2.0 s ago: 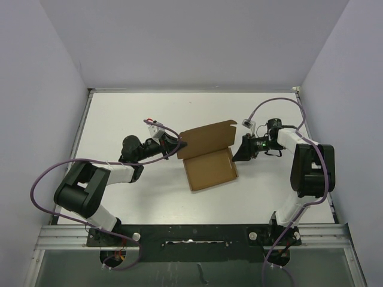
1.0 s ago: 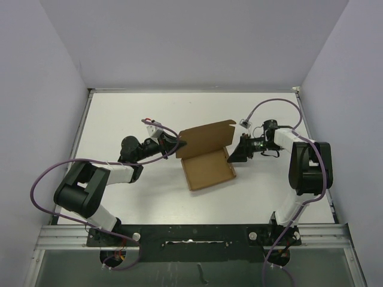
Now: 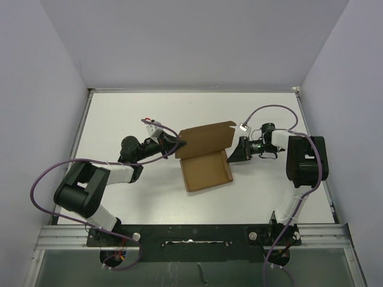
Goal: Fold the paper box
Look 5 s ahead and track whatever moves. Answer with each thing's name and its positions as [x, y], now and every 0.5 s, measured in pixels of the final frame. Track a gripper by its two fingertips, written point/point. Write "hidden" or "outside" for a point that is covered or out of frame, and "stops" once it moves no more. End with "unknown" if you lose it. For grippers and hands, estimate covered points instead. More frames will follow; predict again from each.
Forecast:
brown cardboard box: [206, 156] [205, 158] [205, 160] [204, 161] [204, 161] [212, 161] stops
robot's left gripper: [186, 141]/[186, 142] [187, 142]/[188, 143] [186, 144]/[187, 145] [185, 146]/[186, 147] [184, 147]/[184, 147] [188, 154]/[188, 155] stops
robot's right gripper: [227, 161]/[228, 161] [225, 164]/[227, 163] [224, 164]/[227, 163] [222, 167]/[225, 165] [224, 167]/[225, 166] [231, 160]/[232, 159] [232, 156]/[234, 155] [233, 160]/[234, 158] [234, 160]/[235, 159] [235, 162]/[239, 158] [236, 167]/[240, 162]

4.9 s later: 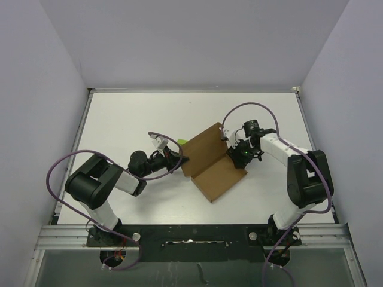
brown cardboard box: [212, 162] [214, 161] [215, 159] [216, 158] [215, 146] [219, 152] [223, 150] [223, 154] stops
robot's left gripper: [189, 157]/[189, 158] [189, 156]/[189, 157] [189, 156]/[189, 156] [190, 153]/[191, 154] [191, 137]/[191, 138] [199, 134]/[200, 134] [184, 130]/[191, 133] [173, 137]/[179, 136] [173, 140]/[187, 132] [172, 145]/[184, 138] [175, 145]/[183, 141]
robot's right gripper: [236, 167]/[240, 161] [239, 166]/[239, 165] [235, 169]/[244, 158] [237, 162]/[245, 152] [247, 153]/[258, 145] [248, 150]/[258, 141] [244, 151]/[255, 141] stops

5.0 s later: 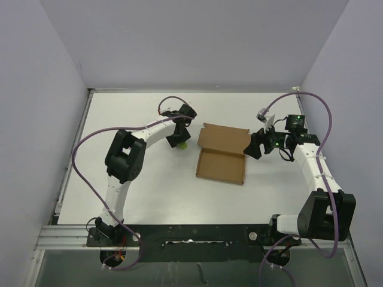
small green block: [182, 144] [181, 145] [181, 157] [199, 157] [218, 159] [219, 160] stops
robot's left gripper: [175, 146]/[182, 141] [177, 144]/[181, 142] [180, 153]/[184, 153] [198, 153]/[201, 155] [218, 155]/[220, 158] [221, 156]/[223, 160] [217, 156]/[222, 161] [213, 154]/[220, 161] [181, 130]/[193, 133] [170, 135]/[186, 137] [187, 128]/[197, 128]
robot's right gripper: [244, 151]/[254, 141] [244, 151]/[254, 141] [243, 152]/[253, 142] [243, 152]/[253, 142] [244, 152]/[254, 142] [244, 151]/[255, 142] [244, 151]/[255, 142] [245, 151]/[255, 142] [246, 149]/[259, 136] [241, 143]/[252, 134] [241, 143]/[251, 136]

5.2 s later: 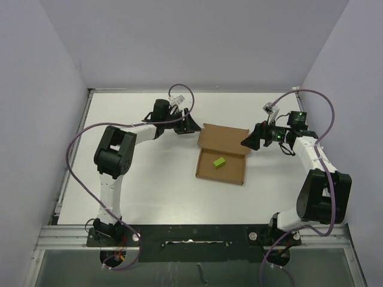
brown cardboard box: [223, 154] [223, 154] [223, 156] [220, 161] [216, 168] [215, 171] [215, 171] [215, 171] [215, 172] [215, 172] [215, 168]
small green block: [219, 162] [219, 162] [219, 164] [216, 171] [213, 179] [212, 182] [212, 183] [212, 184] [213, 185] [214, 186] [214, 182]
robot's left gripper: [195, 131]/[200, 129] [197, 131]/[202, 129] [201, 135]/[203, 135] [195, 145]/[196, 145] [189, 152]/[190, 152] [188, 155]/[188, 155] [188, 155]/[188, 155] [178, 149]/[184, 148] [183, 149]/[186, 149] stops
robot's right gripper: [241, 143]/[252, 135] [241, 142]/[252, 135] [242, 142]/[252, 135] [242, 143]/[252, 136] [241, 149]/[248, 147] [239, 152]/[243, 152] [238, 151]/[239, 151] [237, 151]/[237, 151] [236, 149]/[237, 149] [236, 148]/[236, 148] [234, 147]/[235, 147]

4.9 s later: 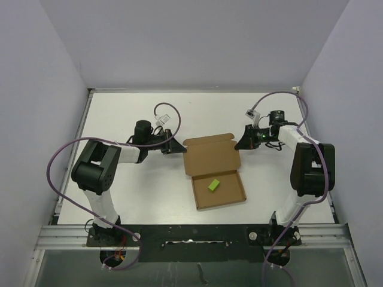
brown cardboard box: [215, 172] [214, 147] [212, 137] [210, 137] [209, 143] [208, 147] [211, 149] [214, 151] stops
small green block: [214, 185] [212, 161] [208, 148] [207, 142] [206, 148] [206, 153] [208, 154] [211, 155] stops
robot's left gripper: [186, 150]/[187, 150] [188, 127]/[189, 127] [189, 120]/[190, 120] [188, 117]/[189, 117] [186, 125]/[187, 125] [186, 128]/[187, 129] [187, 131]/[188, 131] [190, 133]/[191, 133] stops
robot's right gripper: [235, 148]/[235, 148] [234, 130]/[235, 129] [232, 127]/[233, 126] [231, 121]/[232, 120] [230, 127]/[231, 127] [230, 133]/[231, 133] [226, 140]/[233, 135] [240, 131]/[251, 119] [233, 140]/[242, 130] [236, 141]/[244, 133] [238, 137]/[239, 137]

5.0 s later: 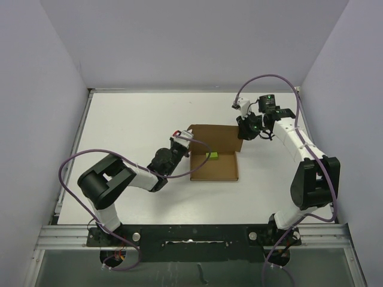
brown cardboard box: [215, 152] [215, 153] [215, 153] [215, 153] [214, 151] [210, 143] [204, 131] [201, 130] [199, 134] [197, 138] [197, 139]
small green block: [212, 155] [212, 155] [212, 155] [212, 155] [211, 153] [207, 145] [202, 133] [199, 132] [199, 134] [197, 137] [197, 138]
robot's left gripper: [191, 133]/[192, 134] [177, 134]/[189, 140] [172, 135]/[183, 139] [182, 141]/[189, 145] [189, 137]/[190, 138] [187, 120]/[188, 121] [183, 114]/[184, 114] [179, 116]/[180, 116] [179, 121]/[180, 121] [178, 125]/[179, 125] [177, 128]/[178, 128]
robot's right gripper: [239, 137]/[239, 136] [238, 136]/[239, 136] [238, 136]/[239, 135] [238, 136]/[239, 135] [238, 136]/[238, 135] [234, 125]/[235, 124] [226, 115]/[227, 114] [222, 118]/[223, 118] [221, 122]/[222, 121] [220, 127]/[221, 126] [218, 130]/[220, 130]

